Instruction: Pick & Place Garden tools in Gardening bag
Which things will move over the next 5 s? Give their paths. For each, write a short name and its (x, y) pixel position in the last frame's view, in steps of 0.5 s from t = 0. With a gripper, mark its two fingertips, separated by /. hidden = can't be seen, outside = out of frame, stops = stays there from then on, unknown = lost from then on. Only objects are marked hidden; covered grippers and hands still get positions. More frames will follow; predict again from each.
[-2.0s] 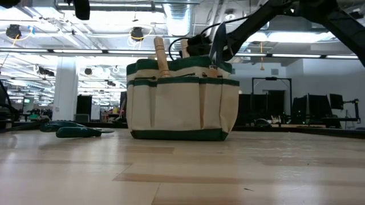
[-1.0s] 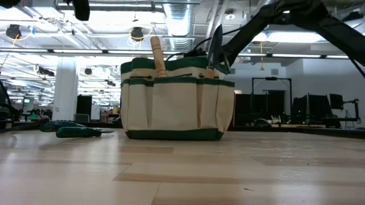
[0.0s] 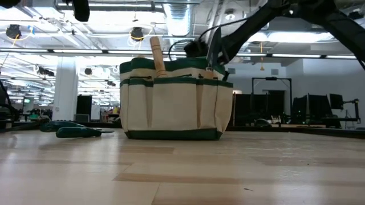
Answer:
green-handled pruning shears: (76, 130) (76, 130) (76, 130) (76, 130) (76, 130) (76, 130) (78, 118) (87, 53) (103, 1) hidden hidden
robot's left gripper: outside outside (102, 36)/(102, 36) (50, 95)/(50, 95) (40, 113)/(56, 104) (49, 130)/(65, 122) (52, 141)/(58, 139) (77, 73)/(77, 73) outside outside outside
robot's right gripper: (185, 60)/(171, 68) (196, 12)/(185, 21) outside outside outside outside/(232, 1) outside/(233, 1) outside outside outside outside

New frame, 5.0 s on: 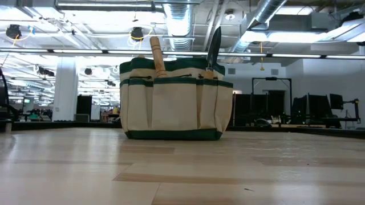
green-handled pruning shears: hidden hidden hidden hidden hidden (185, 1) hidden (251, 13) (264, 35) (253, 32) (250, 34)
robot's right gripper: outside outside outside outside outside outside outside outside/(247, 2) (259, 25)/(258, 28) (250, 22)/(248, 24) (225, 25)/(223, 28)

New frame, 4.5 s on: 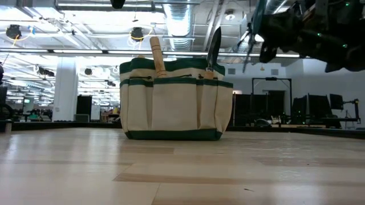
beige and green gardening bag: (176, 99) (172, 99) (168, 99) (164, 99) (162, 99) (160, 99) (160, 99) (160, 99) (159, 99) (156, 99) (151, 99)
green-handled pruning shears: (253, 32) (250, 34) (246, 35) (240, 38) (224, 48) (209, 57) (205, 72) (204, 77) (203, 72) (200, 64) (195, 74)
robot's right gripper: (250, 22)/(248, 24) (225, 25)/(223, 28) (218, 12)/(216, 15) (239, 24)/(238, 26) (217, 27)/(215, 29) (203, 44)/(201, 46) (195, 65)/(193, 69) (185, 49)/(181, 58) (181, 59)/(180, 61) (176, 41)/(176, 43) (171, 58)/(170, 61)

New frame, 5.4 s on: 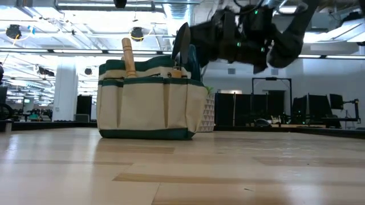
robot's left gripper: outside outside outside outside outside (99, 6)/(99, 5) (100, 7)/(100, 7) (86, 9)/(85, 8) (81, 10)/(80, 10) (84, 16)/(84, 16) (99, 44)/(98, 44)
robot's right gripper: (175, 34)/(172, 44) outside outside outside outside/(289, 10) (292, 10)/(281, 30) (296, 10)/(282, 31) outside/(299, 7) (322, 14)/(296, 28) (302, 36)/(285, 47) (302, 36)/(285, 47)

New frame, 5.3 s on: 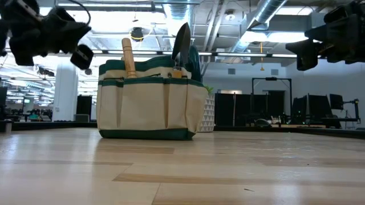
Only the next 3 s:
robot's left gripper: (86, 28)/(86, 27) outside outside outside outside outside outside

